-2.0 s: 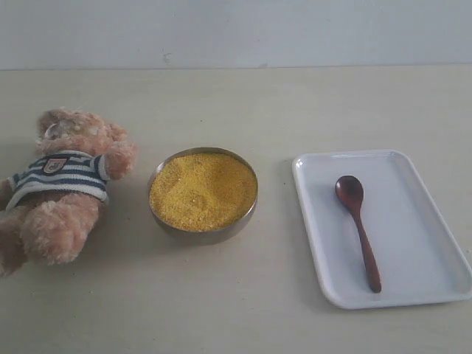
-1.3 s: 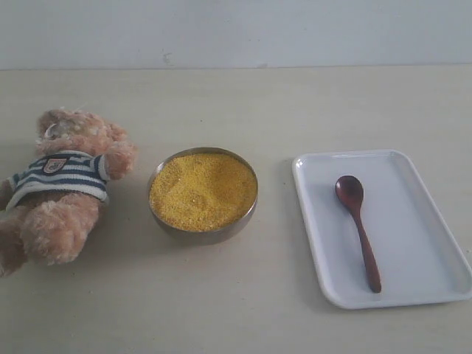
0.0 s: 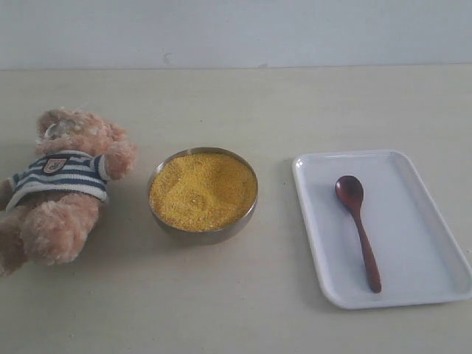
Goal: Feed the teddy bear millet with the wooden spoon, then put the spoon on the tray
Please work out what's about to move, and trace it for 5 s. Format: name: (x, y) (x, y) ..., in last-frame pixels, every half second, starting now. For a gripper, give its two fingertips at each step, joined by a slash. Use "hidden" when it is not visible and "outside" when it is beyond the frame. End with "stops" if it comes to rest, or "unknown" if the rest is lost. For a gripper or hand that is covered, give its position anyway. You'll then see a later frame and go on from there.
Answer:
robot's right gripper: outside (397, 191)/(408, 189) (366, 215)/(398, 213) (344, 231)/(375, 229) (345, 229)/(376, 228) (350, 240)/(382, 238) (353, 250)/(386, 249) (357, 248)/(379, 247) (340, 249)/(366, 247) (350, 249)/(376, 247) (358, 245)/(384, 242)

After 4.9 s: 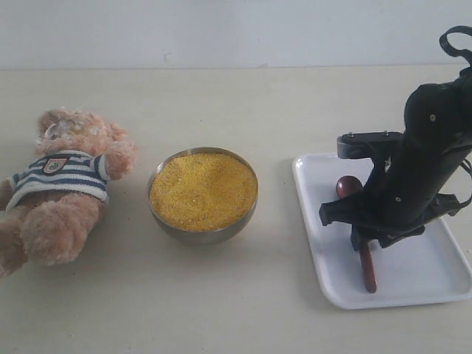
dark wooden spoon: (358, 229) (362, 229) (365, 229) (375, 216) (387, 200) (390, 164) (362, 155) (309, 151) (269, 143) (256, 153) (243, 170)
robot's right gripper: (354, 245)/(381, 243) (362, 245)/(389, 242) (369, 247)/(382, 245) (369, 250)/(377, 249) (379, 231)/(387, 229) (411, 186)/(420, 182) (383, 166)/(390, 159) (325, 182)/(330, 173) (291, 155)/(295, 147) (279, 165)/(281, 156) (267, 180)/(268, 171)

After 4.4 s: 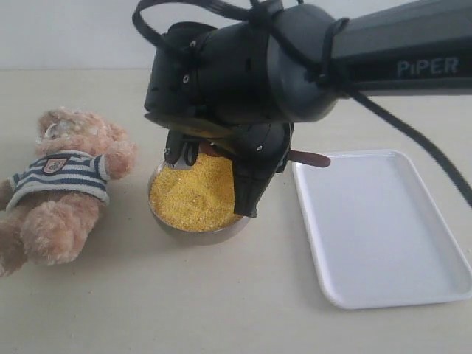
dark wooden spoon: (259, 150) (246, 167) (244, 169) (245, 161) (246, 159) (246, 159) (249, 159) (257, 164) (265, 170) (266, 175) (261, 180)
robot's right gripper: (283, 161)/(285, 152) (269, 174)/(270, 164) (267, 177)/(268, 168) (268, 166)/(269, 157) (266, 180)/(268, 171) (269, 161)/(269, 152) (270, 161)/(270, 152) (278, 152)/(278, 143) (289, 164)/(289, 155) (290, 171)/(289, 163) (285, 179)/(285, 171)

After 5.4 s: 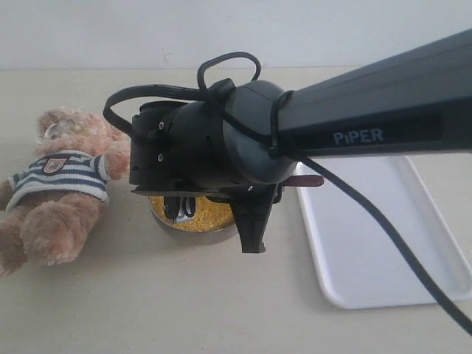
dark wooden spoon: (257, 184) (256, 188) (256, 192) (255, 191) (253, 190) (252, 188) (251, 186) (250, 183) (245, 179) (239, 171) (241, 168)
robot's right gripper: (278, 189)/(278, 180) (278, 196)/(278, 187) (278, 203)/(278, 194) (262, 209)/(263, 199) (272, 209)/(274, 200) (274, 200)/(276, 191) (275, 198)/(276, 189) (274, 198)/(276, 190) (261, 200)/(263, 191) (260, 184)/(263, 175) (264, 174)/(267, 165)

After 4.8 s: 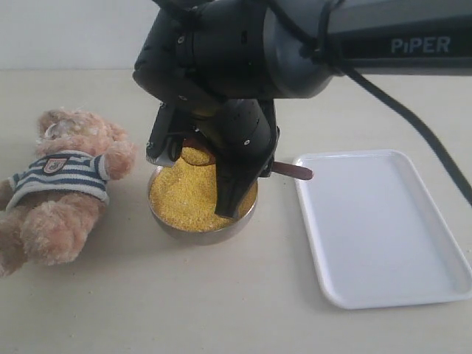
dark wooden spoon: (243, 161) (241, 178) (242, 185) (243, 181) (244, 176) stops
robot's right gripper: (264, 174)/(267, 165) (262, 194)/(265, 186) (264, 203)/(268, 196) (260, 201)/(264, 193) (262, 192)/(266, 184) stops

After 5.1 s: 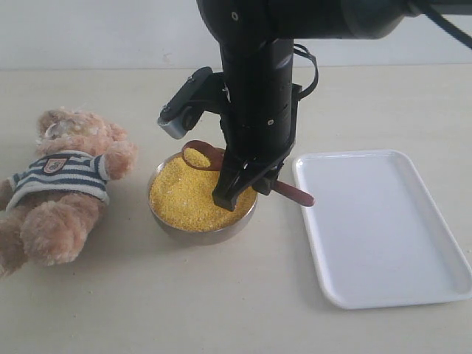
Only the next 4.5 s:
robot's left gripper: outside outside (49, 126)/(52, 126) (21, 149)/(71, 156) (23, 158)/(77, 161) (28, 175)/(83, 174) (20, 187)/(80, 188) (35, 196)/(94, 193) (35, 221)/(93, 221) (35, 224)/(92, 225)

